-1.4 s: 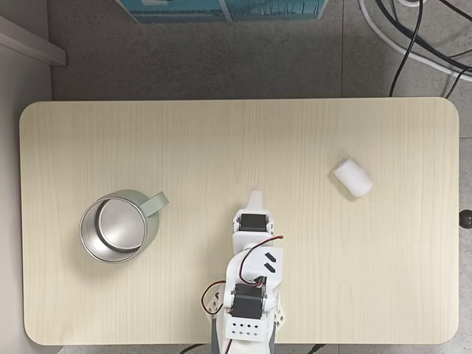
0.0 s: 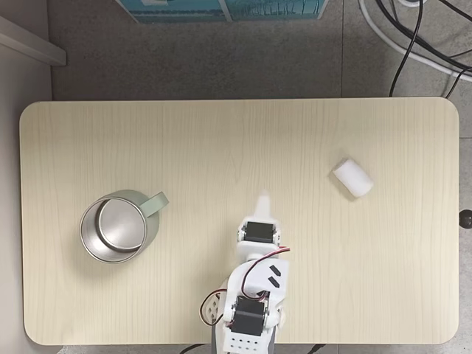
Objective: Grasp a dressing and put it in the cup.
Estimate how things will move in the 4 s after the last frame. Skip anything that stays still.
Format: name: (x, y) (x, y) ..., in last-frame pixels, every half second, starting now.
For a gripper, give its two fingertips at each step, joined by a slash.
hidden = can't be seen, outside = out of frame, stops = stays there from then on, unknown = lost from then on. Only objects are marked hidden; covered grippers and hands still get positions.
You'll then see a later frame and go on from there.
white gauze roll: (353, 178) (353, 178) (353, 178) (353, 178) hidden hidden (172, 196) (123, 228) (119, 221)
white robot gripper: (265, 192)/(265, 195) (359, 178)/(371, 161) (348, 186)/(366, 160) (347, 185)/(359, 170) (345, 182)/(357, 168) (281, 188)/(284, 176) (176, 199)/(165, 191) (128, 231)/(115, 228) (124, 225)/(111, 220)

